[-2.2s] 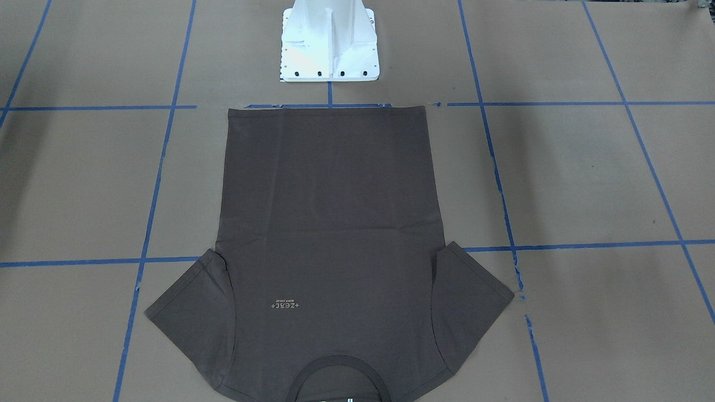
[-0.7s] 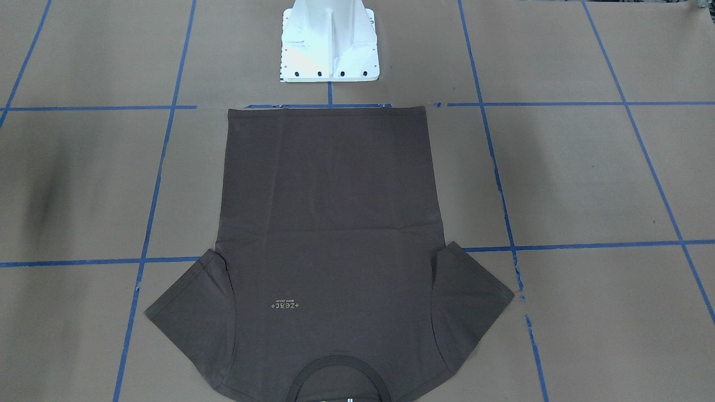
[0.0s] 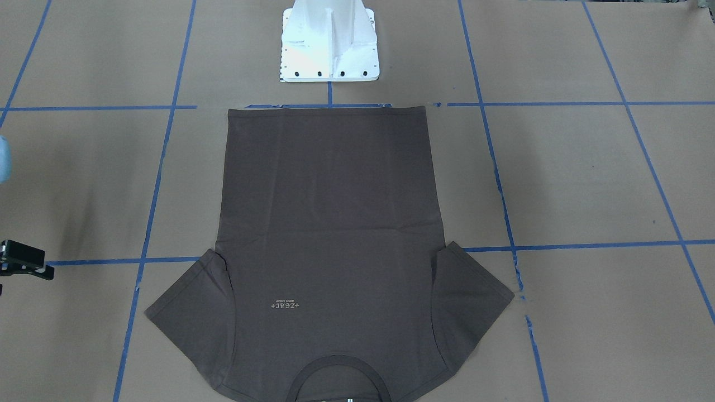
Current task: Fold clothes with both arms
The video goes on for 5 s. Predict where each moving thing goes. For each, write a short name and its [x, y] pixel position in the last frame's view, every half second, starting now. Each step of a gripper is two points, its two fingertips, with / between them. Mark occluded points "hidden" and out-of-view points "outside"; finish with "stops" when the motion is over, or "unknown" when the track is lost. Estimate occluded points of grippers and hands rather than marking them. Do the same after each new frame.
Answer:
robot's left gripper: outside outside outside outside outside outside outside outside outside outside outside/[675, 243]
robot's right gripper: [49, 274]/[1, 290] [120, 293]/[74, 302] [169, 310]/[125, 315] [172, 312]/[130, 316] [171, 312]/[135, 316] [167, 314]/[147, 316] [167, 318]/[166, 318] [209, 321]/[208, 321] [279, 312]/[278, 313] [300, 310]/[290, 313] [291, 296]/[247, 299]

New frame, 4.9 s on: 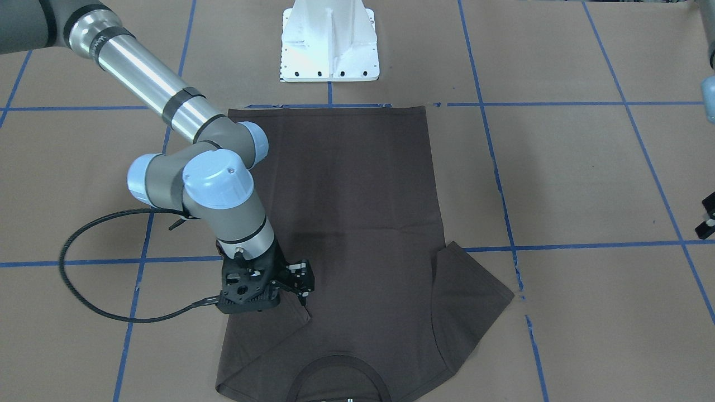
robot's left gripper: outside/[700, 238] [623, 266]/[578, 258] [551, 279]/[511, 277] [534, 291]/[495, 291] [530, 294]/[491, 294] [522, 295]/[487, 296] [512, 298]/[490, 298] [497, 298]/[496, 298] [470, 297]/[469, 297] [402, 292]/[401, 292] [377, 293]/[376, 293]
robot's right gripper: [302, 303]/[264, 308] [234, 269]/[188, 269] [174, 242]/[127, 246] [168, 234]/[121, 241] stops

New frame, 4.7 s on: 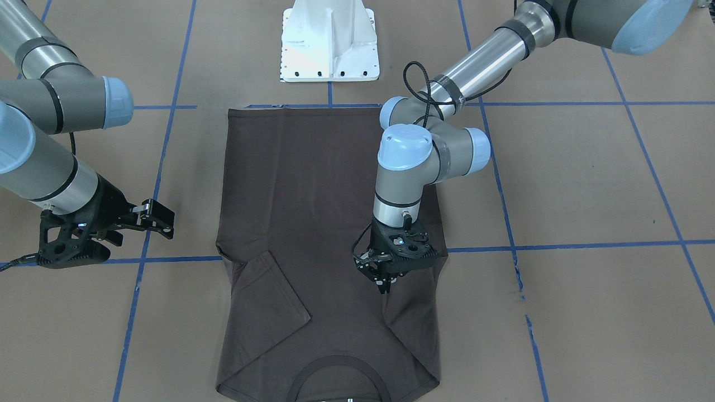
robot's left gripper: [384, 293]/[383, 293] [376, 294]/[375, 294] [383, 281]/[359, 283] [422, 232]/[382, 230] [446, 193]/[403, 189] [445, 184]/[403, 179] [445, 183]/[402, 177] [446, 183]/[403, 177] [446, 184]/[403, 177] [451, 181]/[408, 176] [466, 143]/[431, 145]
robot's right gripper: [170, 235]/[124, 242] [171, 235]/[124, 242] [167, 234]/[119, 240] [178, 205]/[135, 205] [210, 154]/[174, 153] [239, 126]/[205, 126] [245, 118]/[212, 118] [242, 118]/[221, 118] [233, 118]/[233, 118] [236, 113]/[236, 113] [238, 110]/[237, 110]

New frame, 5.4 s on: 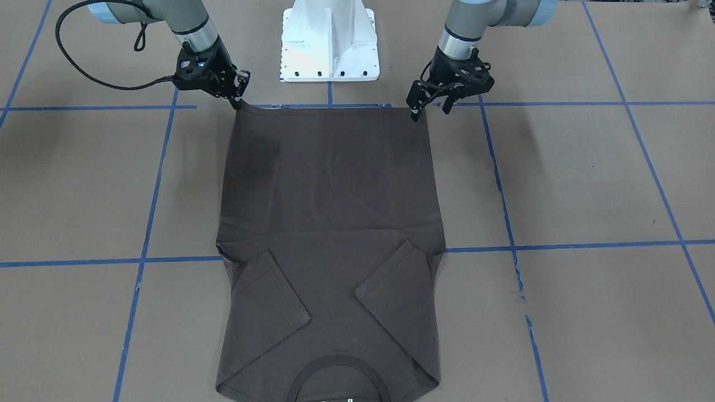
dark brown T-shirt: [330, 257] [330, 257] [330, 257] [330, 257] [329, 249] [327, 237] [326, 223] [327, 202] [327, 181] [327, 195] [327, 216]
robot's left gripper: [441, 112]/[412, 119] [434, 107]/[409, 115] [433, 109]/[411, 116] [428, 111]/[416, 115] [417, 111]/[416, 111] [411, 96]/[411, 96] [413, 58]/[413, 58] [412, 27]/[411, 28] [404, 40]/[404, 40] [420, 94]/[420, 94] [443, 157]/[442, 157]
robot's right gripper: [238, 108]/[238, 108] [240, 105]/[240, 105] [242, 103]/[242, 104] [243, 102]/[242, 102] [241, 102]/[241, 102] [239, 92]/[239, 92] [236, 53]/[236, 53] [232, 33]/[231, 33] [233, 54]/[233, 54] [218, 107]/[217, 107] [208, 175]/[208, 175]

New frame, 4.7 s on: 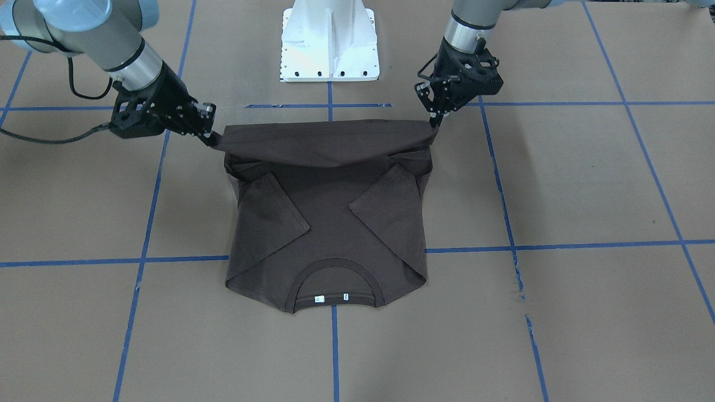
dark brown T-shirt: [327, 211] [326, 220] [327, 224] [327, 226] [327, 229] stops
robot's left gripper: [434, 126]/[433, 126] [443, 185]/[443, 185] [456, 236]/[455, 236] [452, 244]/[451, 244] [448, 248]/[447, 248] [459, 261]/[458, 261] [460, 264]/[459, 264] [457, 264]/[456, 264] [467, 260]/[441, 264] [475, 255]/[434, 261] [473, 253]/[431, 258]
robot's right gripper: [213, 141]/[213, 142] [206, 198]/[206, 198] [201, 237]/[201, 237] [202, 255]/[201, 255] [215, 274]/[215, 274] [209, 281]/[208, 281] [206, 284]/[206, 284] [207, 283]/[207, 283] [220, 283]/[190, 277] [237, 237]/[199, 232] [242, 197]/[209, 193]

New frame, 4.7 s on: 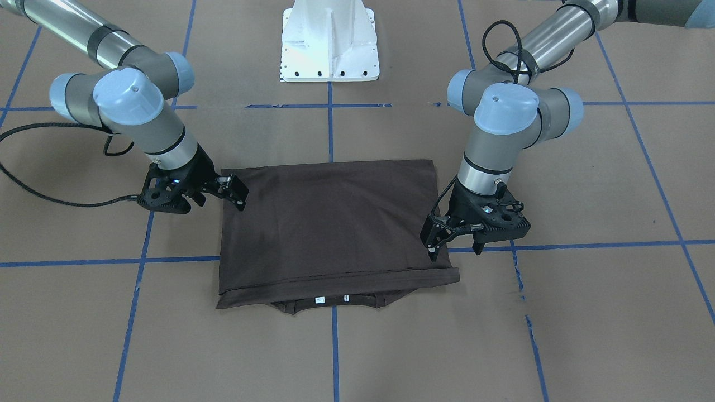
dark brown T-shirt: [332, 232] [332, 232] [332, 232] [332, 232] [332, 232] [332, 232] [332, 232] [332, 232] [314, 212] [292, 187] [275, 168]
robot's left gripper: [474, 255]/[433, 260] [472, 252]/[430, 257] [472, 252]/[431, 257] [472, 252]/[430, 256] [471, 252]/[430, 256] [470, 253]/[429, 257] [470, 253]/[429, 256] [471, 253]/[429, 256] [470, 253]/[429, 256] [469, 252]/[428, 256] [460, 241]/[418, 243]
robot's right gripper: [241, 209]/[205, 206] [242, 194]/[211, 191] [232, 192]/[230, 192] [231, 184]/[231, 184] [237, 184]/[224, 183] [242, 184]/[211, 182] [239, 186]/[216, 184] [230, 185]/[230, 185] [220, 165]/[220, 165] [212, 103]/[212, 103] [212, 78]/[201, 80]

